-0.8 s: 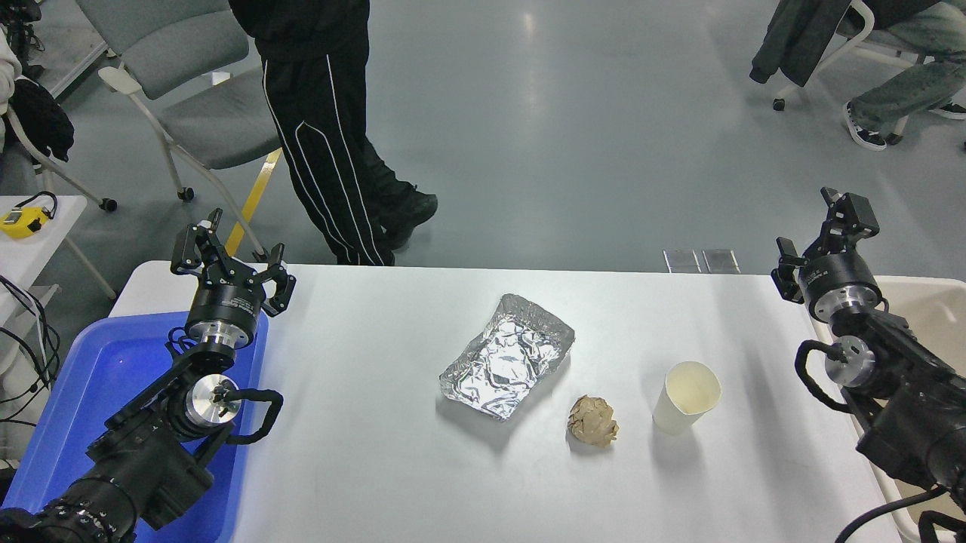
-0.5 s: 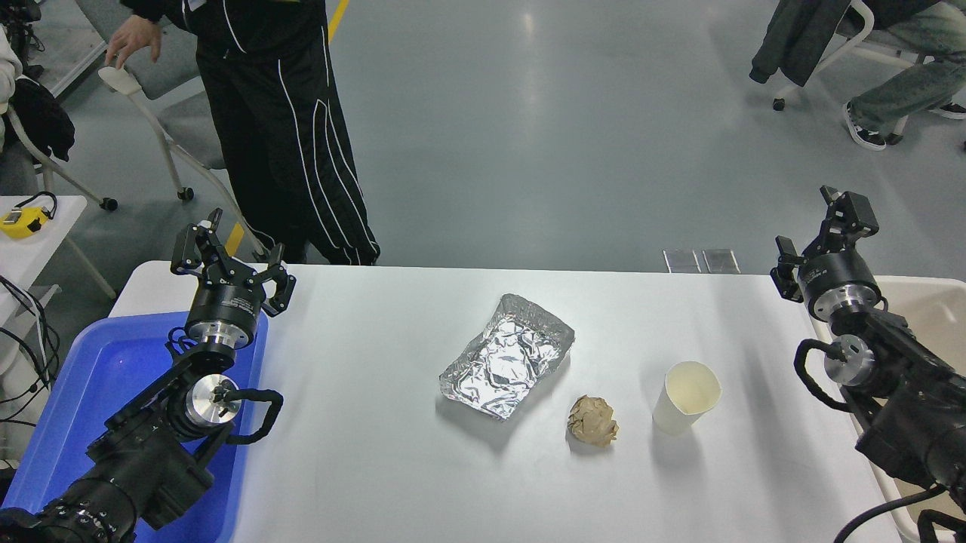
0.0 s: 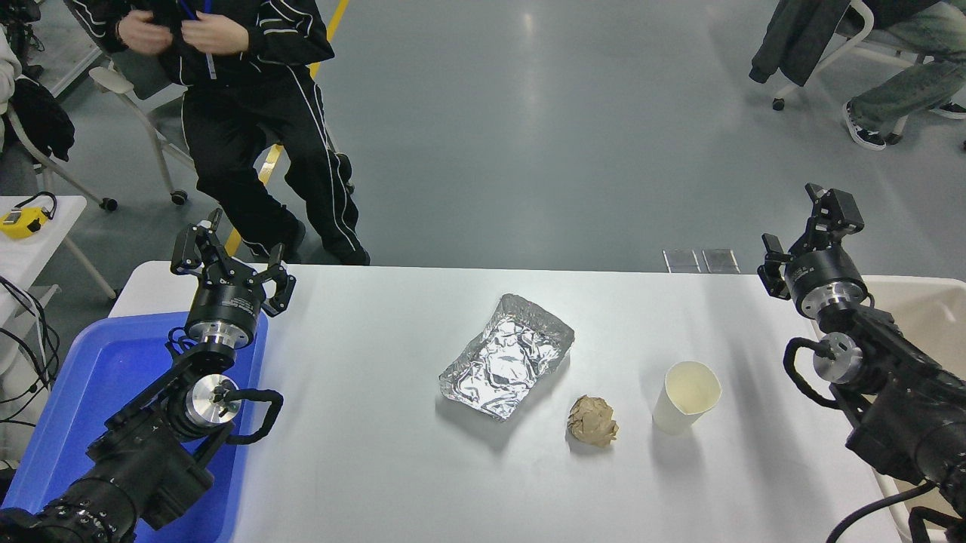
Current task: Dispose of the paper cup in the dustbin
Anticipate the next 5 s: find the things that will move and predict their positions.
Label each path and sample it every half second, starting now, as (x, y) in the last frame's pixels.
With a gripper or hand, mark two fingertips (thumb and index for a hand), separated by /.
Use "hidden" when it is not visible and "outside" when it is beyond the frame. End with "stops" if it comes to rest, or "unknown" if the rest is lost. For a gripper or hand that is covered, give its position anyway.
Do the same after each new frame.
white paper cup: (687, 397) (687, 397) (687, 397) (687, 397) (687, 397) (686, 397) (689, 392) (679, 362) (673, 266) (775, 183) (894, 202)
right gripper: (811, 186)/(767, 237) (808, 169)/(764, 222) (736, 141)/(749, 193) (696, 250)/(708, 279) (672, 347)/(683, 358) (694, 391)/(707, 404) (698, 384)/(711, 399) (687, 351)/(698, 366) (688, 262)/(697, 274) (791, 191)/(796, 202) (907, 211)/(910, 225)
left hand of person in black: (152, 15)/(171, 38) outside outside outside (175, 140)/(173, 155) (146, 133)/(143, 145) (117, 124)/(119, 137) (108, 121)/(110, 132) (107, 113)/(106, 125) (131, 106)/(130, 120) (167, 104)/(161, 116)
right hand of person in black: (198, 15)/(183, 27) outside outside outside (320, 65)/(335, 75) (297, 65)/(308, 74) (276, 72)/(285, 80) (258, 65)/(265, 73) (240, 53)/(246, 60) (215, 57)/(221, 65) (189, 68)/(195, 78)

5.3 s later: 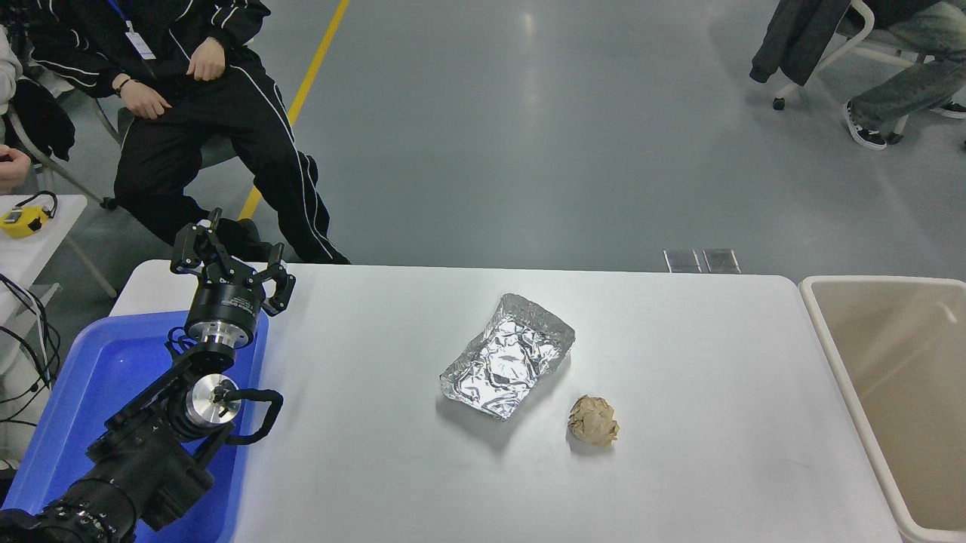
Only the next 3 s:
white paper cup: hidden (943, 376) (918, 404) hidden hidden hidden hidden
right gripper: outside outside (912, 389)/(928, 384) (924, 323)/(930, 335) (948, 152)/(911, 222) (906, 63)/(837, 124) (827, 152)/(771, 204)
hand of person in white: (6, 149)/(27, 161) (8, 173)/(27, 187) (7, 170)/(24, 185) (5, 155)/(17, 160) outside outside outside

